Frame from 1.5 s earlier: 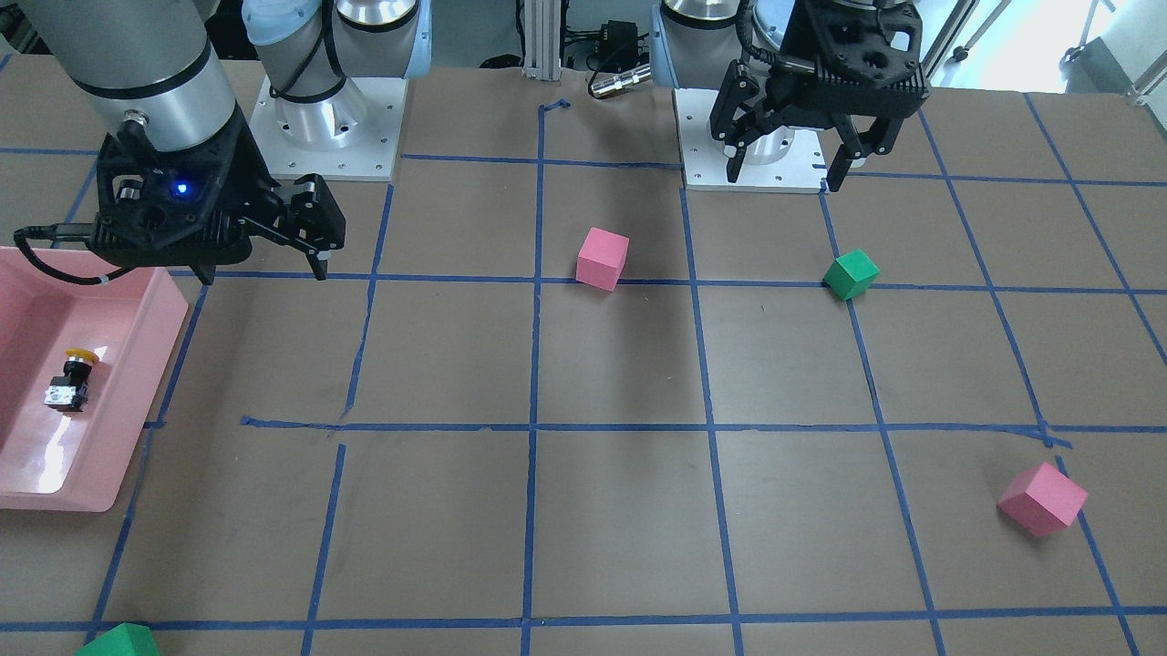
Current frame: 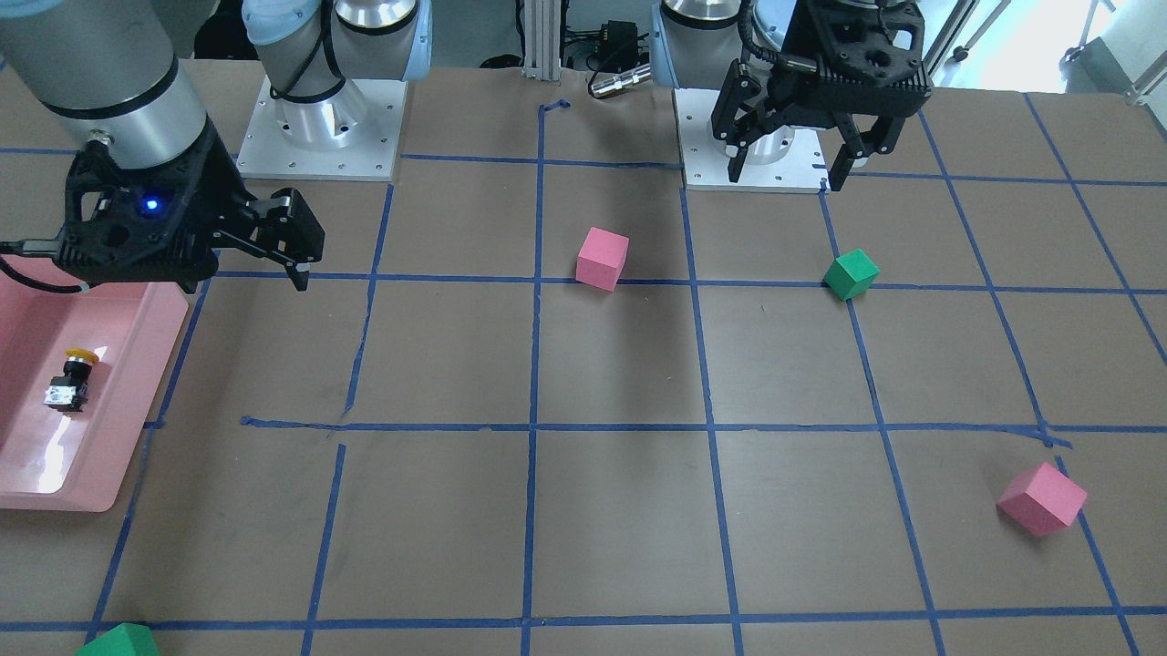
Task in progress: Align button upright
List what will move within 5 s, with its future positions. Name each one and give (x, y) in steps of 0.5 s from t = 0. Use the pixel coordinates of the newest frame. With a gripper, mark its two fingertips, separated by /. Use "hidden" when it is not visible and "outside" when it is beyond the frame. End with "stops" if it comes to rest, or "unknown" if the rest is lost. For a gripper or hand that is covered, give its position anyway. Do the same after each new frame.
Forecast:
robot's right gripper: (302, 281)/(201, 284) (225, 309)/(125, 307) (78, 341)/outside (22, 362)/outside (44, 378)/outside (48, 384)/outside (49, 382)/outside (50, 380)/outside (64, 388)/outside (82, 384)/(13, 380) (89, 382)/(22, 378)

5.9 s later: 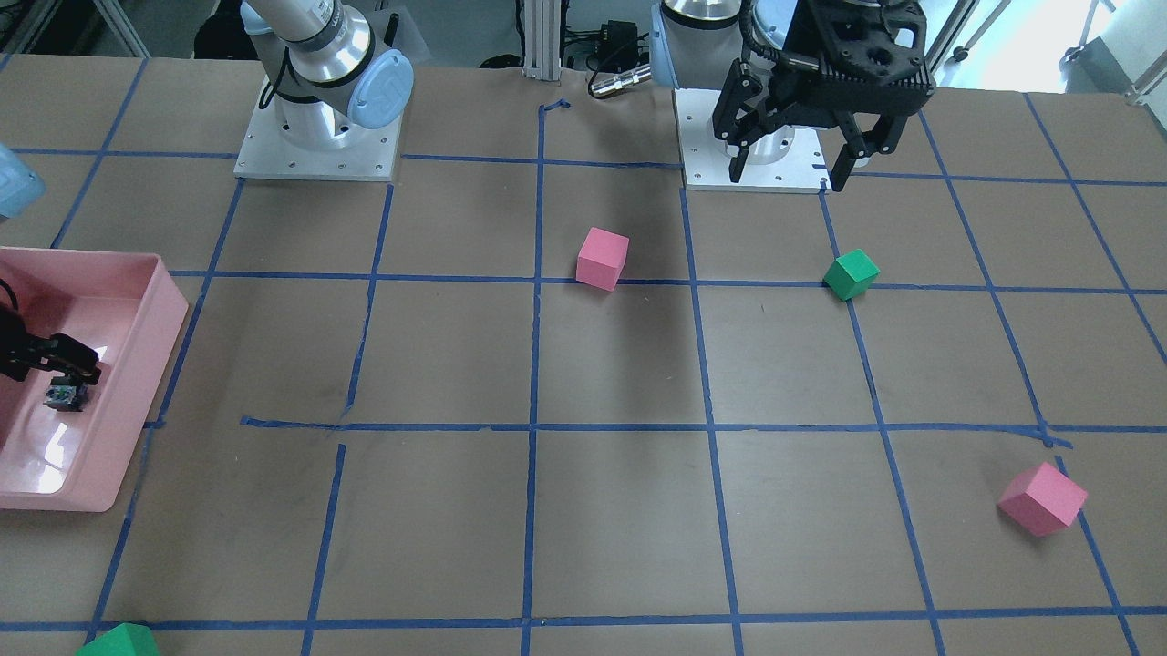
yellow-capped black push button: (71, 381) (71, 381) (71, 381) (68, 380) (61, 379) (71, 374) (92, 365) (109, 357) hidden hidden hidden
robot's right gripper: (94, 379)/(27, 376) (84, 388)/(21, 384) (86, 400)/(24, 397) (81, 404)/(45, 402) (75, 403)/(46, 402) (31, 394)/outside (1, 367)/outside (154, 388)/(115, 392) (381, 413)/(346, 414) (483, 436)/(451, 436) (539, 438)/(509, 437)

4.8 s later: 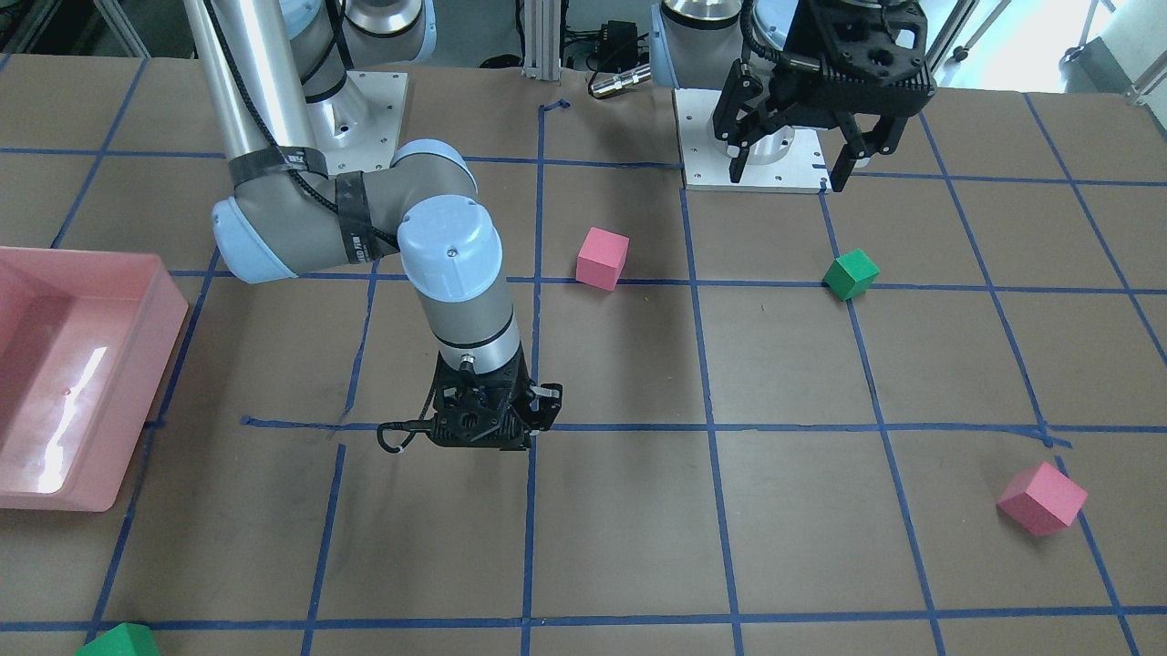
robot's left gripper: (831, 189)/(738, 181) (831, 189)/(738, 181) (830, 189)/(738, 181) (830, 191)/(738, 184) (830, 191)/(737, 183) (829, 192)/(736, 184) (825, 195)/(734, 188) (809, 219)/(720, 212) (754, 271)/(670, 268) (686, 315)/(610, 314) (631, 352)/(562, 346)
robot's right gripper: (526, 439)/(495, 438) (559, 436)/(529, 435) (567, 432)/(539, 431) (565, 430)/(537, 429) (563, 427)/(536, 426) (571, 416)/(520, 415) (571, 399)/(501, 403) (444, 351)/(362, 354) (353, 274)/(261, 275) (341, 261)/(246, 262) (341, 263)/(245, 264)

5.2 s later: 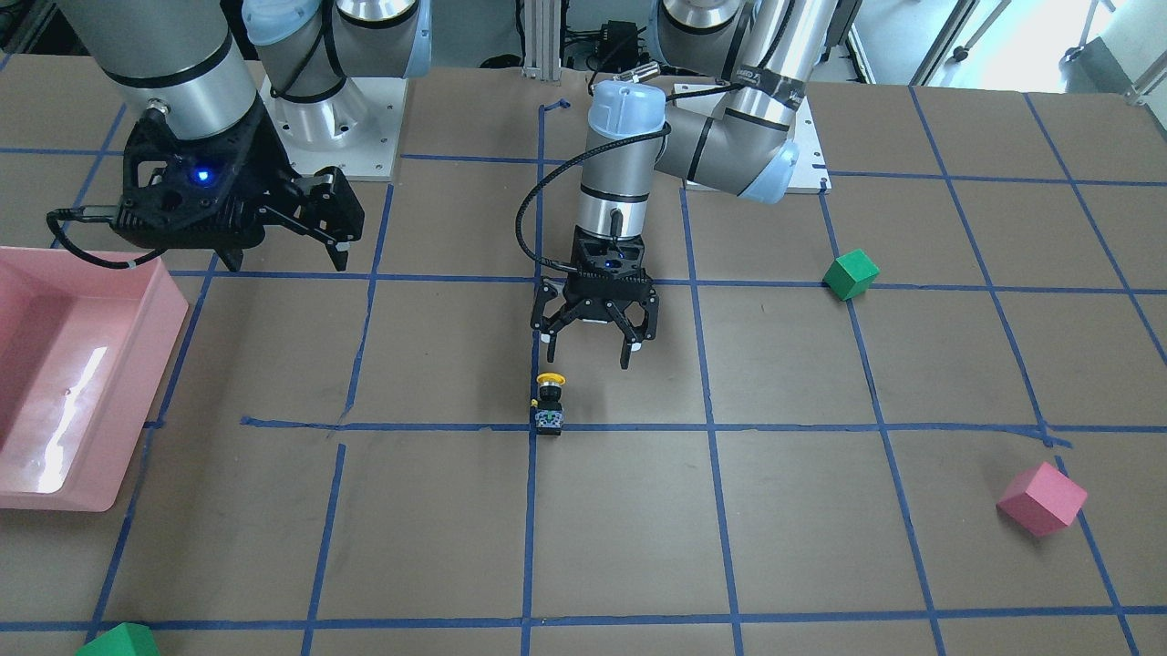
yellow-capped black push button: (549, 405) (549, 405) (549, 405) (549, 405) (549, 405) (576, 413) (593, 417) (563, 402) (540, 397) (533, 412) (523, 426)
robot's left gripper: (618, 365)/(551, 359) (592, 381)/(527, 374) (582, 383)/(521, 377) (572, 393)/(523, 389) (560, 396)/(533, 393) (593, 411)/(563, 410) (605, 397)/(575, 401) (565, 358)/(539, 368) (540, 385)/(518, 401) (537, 399)/(517, 417) (545, 394)/(514, 421)

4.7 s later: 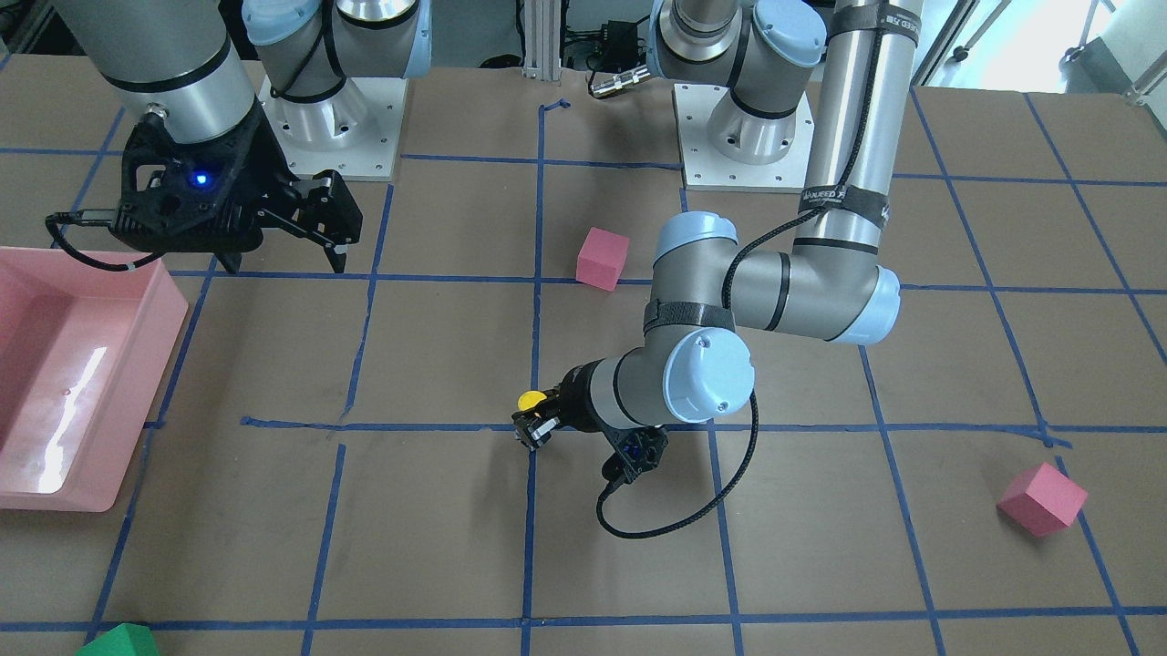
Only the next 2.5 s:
robot's left gripper: (538, 399)/(517, 417) (556, 386)/(511, 424) (601, 367)/(545, 404) (681, 272)/(605, 286) (759, 184)/(671, 184) (799, 173)/(708, 176)

